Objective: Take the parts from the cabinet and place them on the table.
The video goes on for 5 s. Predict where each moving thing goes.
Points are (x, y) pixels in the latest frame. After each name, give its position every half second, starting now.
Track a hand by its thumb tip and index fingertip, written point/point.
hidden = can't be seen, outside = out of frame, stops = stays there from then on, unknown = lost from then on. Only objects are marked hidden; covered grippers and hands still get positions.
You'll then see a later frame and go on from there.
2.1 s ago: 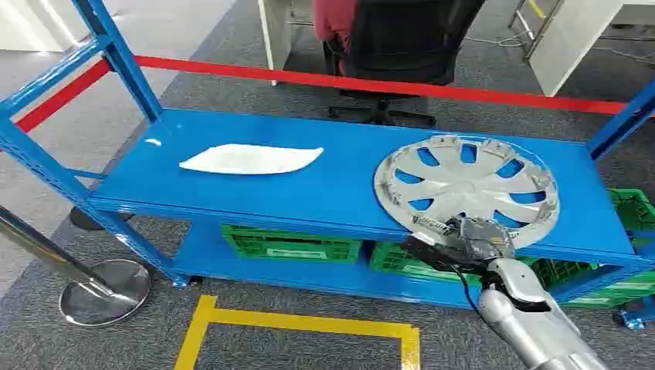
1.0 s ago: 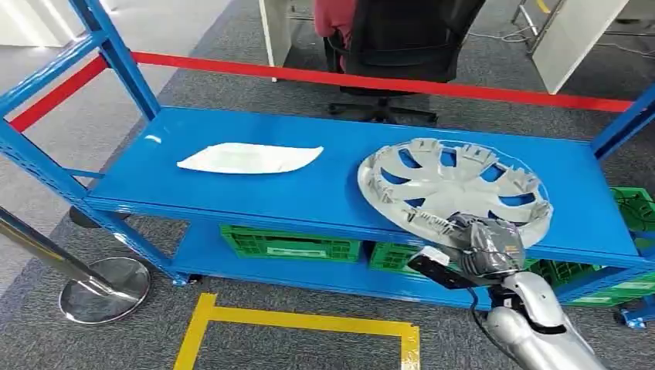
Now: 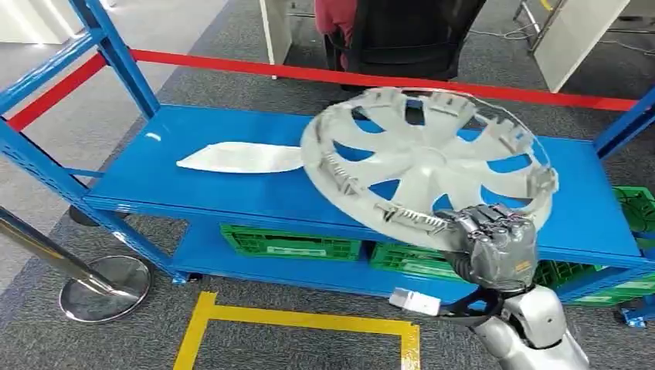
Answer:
silver plastic hubcap: (429, 170) (476, 134) (488, 134) (417, 227) (434, 233) (433, 234) (438, 233) (460, 234) (515, 225) (517, 222) (520, 220)
right robot hand: (430, 229)/(437, 214) (480, 200)/(495, 185) (513, 181)/(538, 168) (498, 211)/(511, 186) (494, 199)/(509, 187) (495, 197)/(513, 188) (499, 196)/(518, 188) (525, 193)/(546, 185) (571, 167)/(599, 160) (568, 157)/(596, 148) (562, 151)/(591, 141)

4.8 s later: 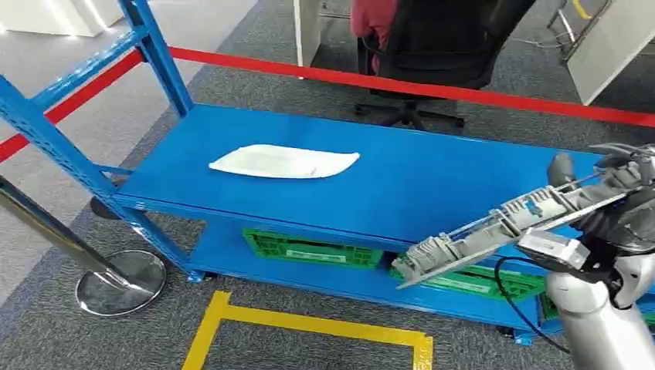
silver plastic hubcap: (520, 224) (520, 215) (513, 214) (510, 211) (493, 207) (466, 203) (475, 219) (451, 205) (472, 231) (446, 222) (470, 239)
right robot hand: (561, 156)/(591, 147) (564, 142)/(593, 133) (552, 140)/(579, 130) (549, 133)/(575, 123) (535, 130)/(557, 120) (513, 135)/(531, 123) (499, 141)/(517, 129) (503, 144)/(519, 131) (493, 151)/(509, 138) (489, 158)/(504, 145) (490, 165)/(503, 151)

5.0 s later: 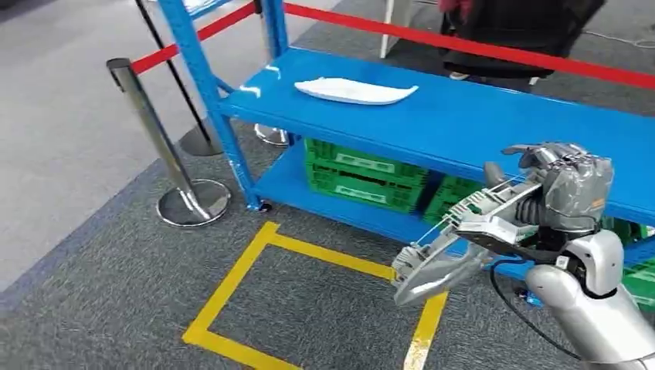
silver plastic hubcap: (470, 239) (446, 220) (456, 228) (438, 206) (450, 220) (430, 207) (449, 227) (432, 213) (454, 233) (457, 237) (460, 240)
right robot hand: (490, 165)/(503, 151) (493, 167)/(506, 154) (481, 153)/(495, 140) (479, 153)/(493, 139) (472, 154)/(484, 140) (475, 161)/(484, 147) (470, 163)/(478, 148) (473, 166)/(481, 153) stops

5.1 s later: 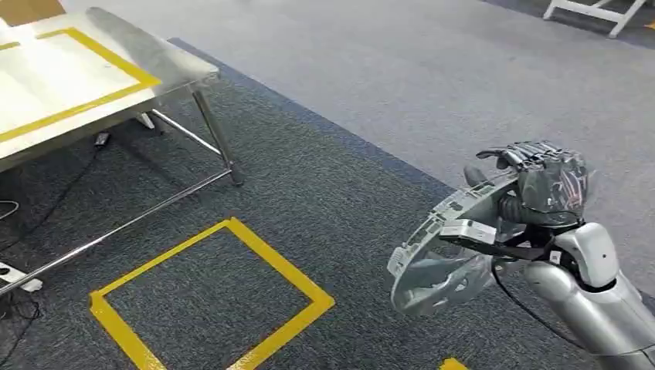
silver plastic hubcap: (461, 241) (461, 241) (461, 241) (430, 218) (445, 225) (444, 227) (439, 226) (439, 231) (449, 233) (441, 228) (438, 225)
right robot hand: (470, 168)/(477, 154) (470, 169)/(477, 155) (470, 170)/(478, 156) (472, 172)/(481, 159) (472, 172)/(480, 159) (472, 174)/(480, 161) (470, 177)/(477, 163) (473, 179)/(479, 166) stops

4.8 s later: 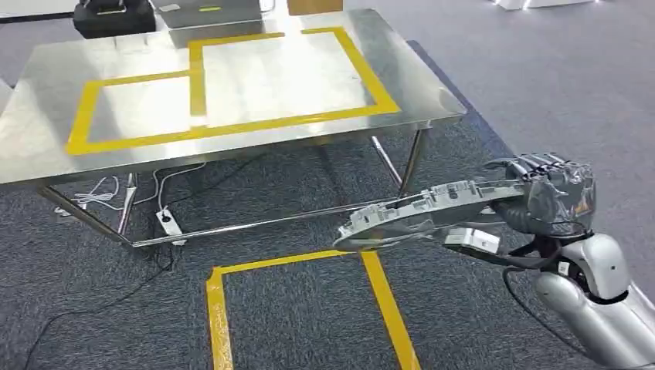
silver plastic hubcap: (433, 215) (446, 241) (435, 227) (450, 241) (431, 222) (425, 221) (436, 227) (449, 211) (435, 159) (435, 130) (334, 110)
right robot hand: (477, 180)/(484, 166) (477, 181)/(484, 168) (475, 184)/(482, 170) (477, 183)/(483, 171) (477, 183)/(484, 170) (478, 187)/(485, 173) (479, 190)/(486, 175) (483, 156)/(490, 138) (471, 92)/(474, 68) (426, 57)/(421, 32) (369, 63)/(364, 37)

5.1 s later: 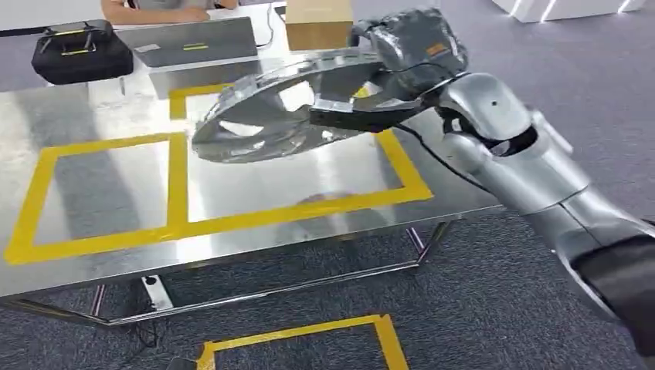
silver plastic hubcap: (307, 106) (327, 137) (319, 147) (334, 144) (324, 147) (322, 149) (326, 148) (354, 137) (370, 135) (361, 139) (324, 144)
right robot hand: (357, 66)/(352, 41) (292, 101)/(271, 77) (278, 118)/(255, 100) (274, 119)/(253, 69) (288, 122)/(281, 69) (299, 127)/(301, 72) (310, 124)/(316, 70) (370, 96)/(387, 59) (399, 90)/(417, 54) (397, 87)/(408, 57) (336, 100)/(333, 63)

